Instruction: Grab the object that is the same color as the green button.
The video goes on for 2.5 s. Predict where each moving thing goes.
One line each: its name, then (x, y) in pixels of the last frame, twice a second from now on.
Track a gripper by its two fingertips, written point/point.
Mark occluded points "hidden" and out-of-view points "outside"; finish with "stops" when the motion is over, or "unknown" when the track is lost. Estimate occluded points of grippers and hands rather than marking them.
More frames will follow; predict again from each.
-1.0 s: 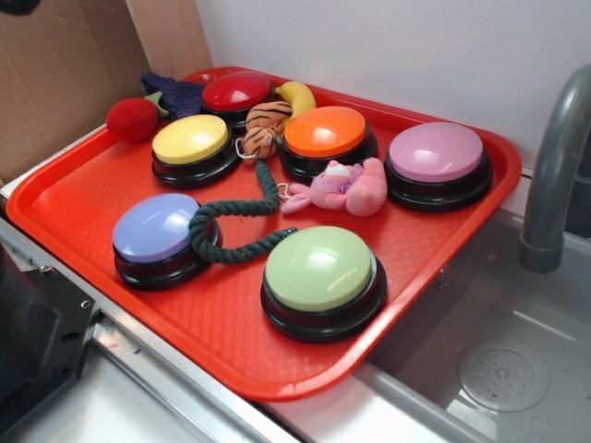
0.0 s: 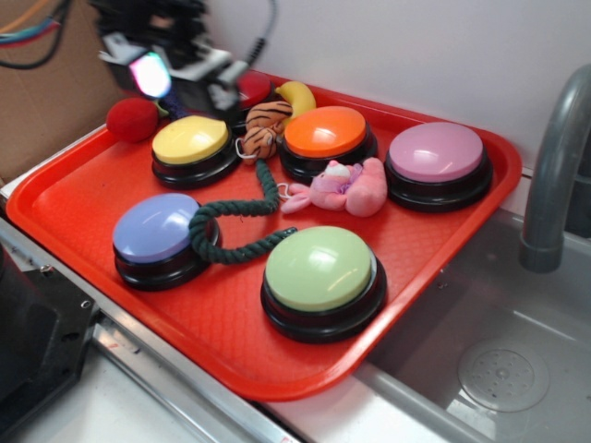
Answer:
dark green rope: (236, 224) (236, 224) (236, 224) (235, 223) (223, 200) (193, 143)
robot's right gripper: (167, 102)/(224, 115) (253, 178)/(311, 192) (261, 203)/(318, 220) (261, 213)/(306, 228) (264, 206)/(288, 215) (241, 99)/(261, 106)

